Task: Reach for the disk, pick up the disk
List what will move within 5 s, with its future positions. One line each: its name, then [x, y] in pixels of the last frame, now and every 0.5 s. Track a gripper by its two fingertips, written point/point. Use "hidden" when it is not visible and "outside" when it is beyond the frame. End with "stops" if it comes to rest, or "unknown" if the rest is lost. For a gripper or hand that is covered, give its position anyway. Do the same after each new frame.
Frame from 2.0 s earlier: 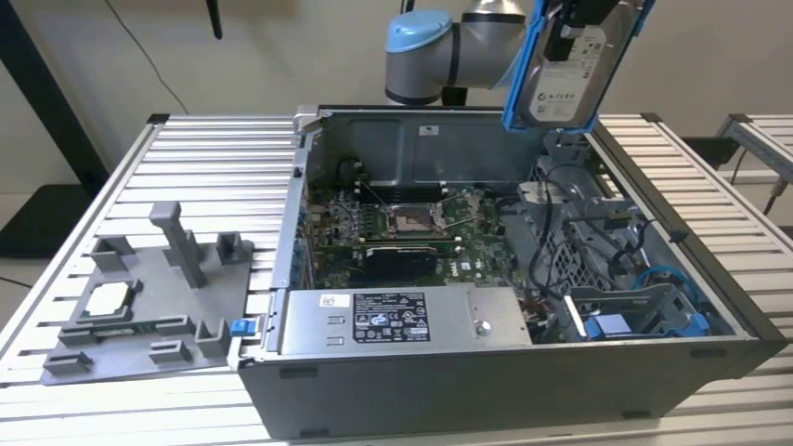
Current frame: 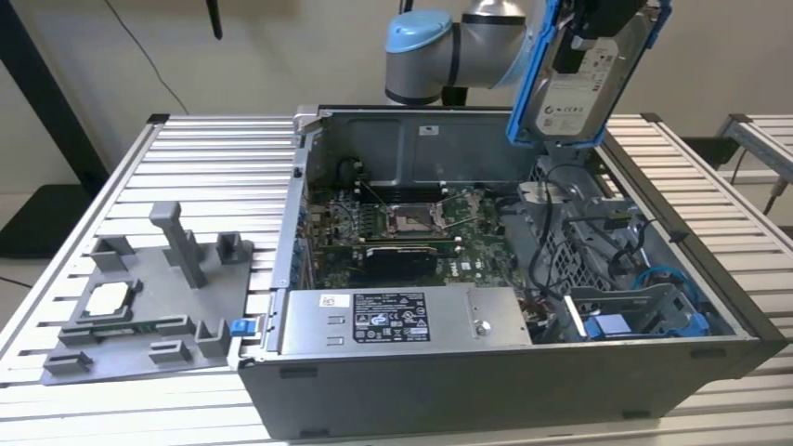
hard disk in blue caddy: [584, 67] [588, 72] [593, 77] [598, 82] [602, 87] [606, 91] [611, 96] [616, 102] [621, 106] [624, 108] [629, 109]
gripper: [564, 66]/[564, 66] [568, 71]/[568, 71] [572, 76]/[572, 76] [576, 81]/[576, 81] [580, 87]/[580, 87] [584, 92]/[584, 92] [588, 97]/[588, 97] [592, 102]/[592, 102] [596, 105]/[596, 105] [600, 107]/[600, 107] [601, 109]/[601, 109]

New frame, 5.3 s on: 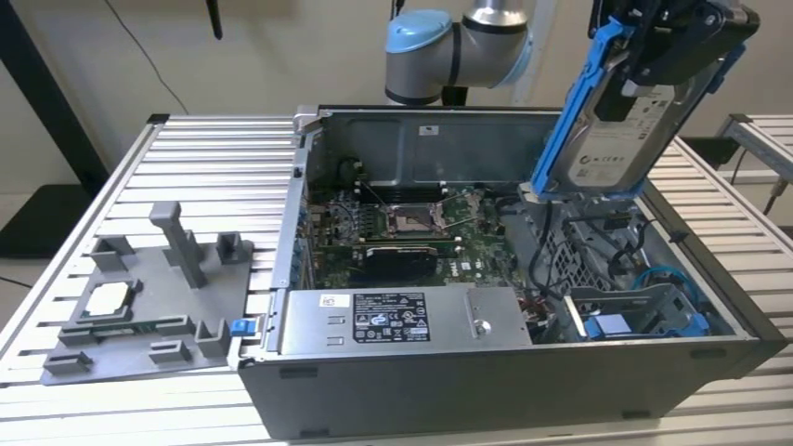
hard disk in blue caddy: [632, 109] [637, 106] [641, 103] [646, 100] [648, 99] [649, 100] [657, 109] [666, 120] [675, 133] [679, 143] [683, 153]
gripper: [606, 109]/[606, 109] [611, 110]/[611, 110] [614, 107]/[614, 107] [619, 100]/[619, 100] [620, 100]/[620, 100] [622, 102]/[622, 102] [628, 110]/[628, 110] [638, 121]/[638, 121] [647, 131]/[647, 131] [652, 140]/[652, 140] [655, 151]/[655, 151]

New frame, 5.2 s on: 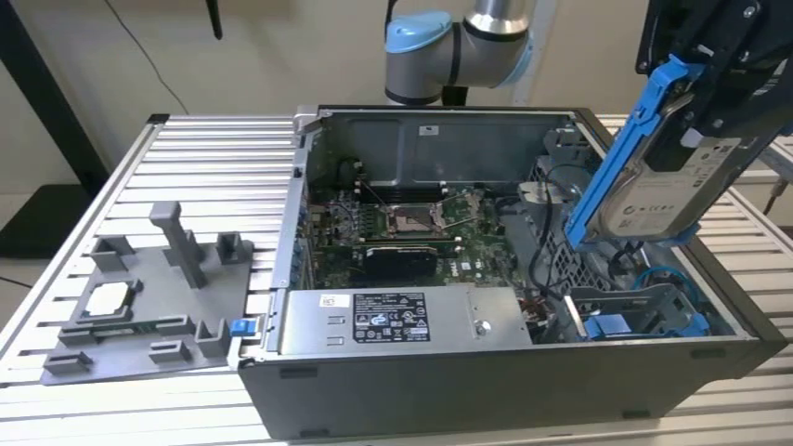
hard disk in blue caddy: [684, 157] [692, 174] [700, 188] [705, 195] [706, 196] [706, 196] [703, 201] [699, 206] [695, 211] [691, 216] [688, 224]
gripper: [656, 156]/[656, 156] [663, 171]/[663, 171] [672, 184]/[672, 184] [677, 191]/[677, 191] [678, 191]/[678, 191] [677, 192]/[677, 192] [676, 194]/[676, 194] [674, 197]/[674, 197] [670, 202]/[670, 202] [665, 211]/[665, 211] [662, 220]/[662, 220]

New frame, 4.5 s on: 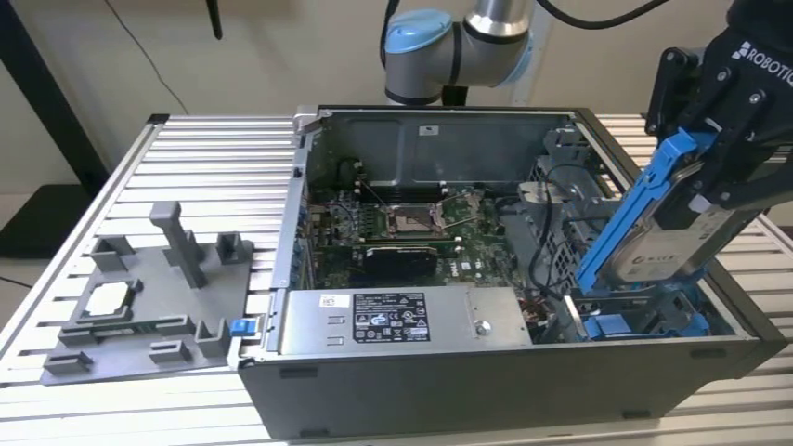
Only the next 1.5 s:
hard disk in blue caddy: [691, 216] [688, 224] [687, 229] [688, 232]
gripper: [665, 211]/[665, 211] [662, 220]/[662, 220] [661, 227]/[661, 227] [663, 227]/[663, 227]

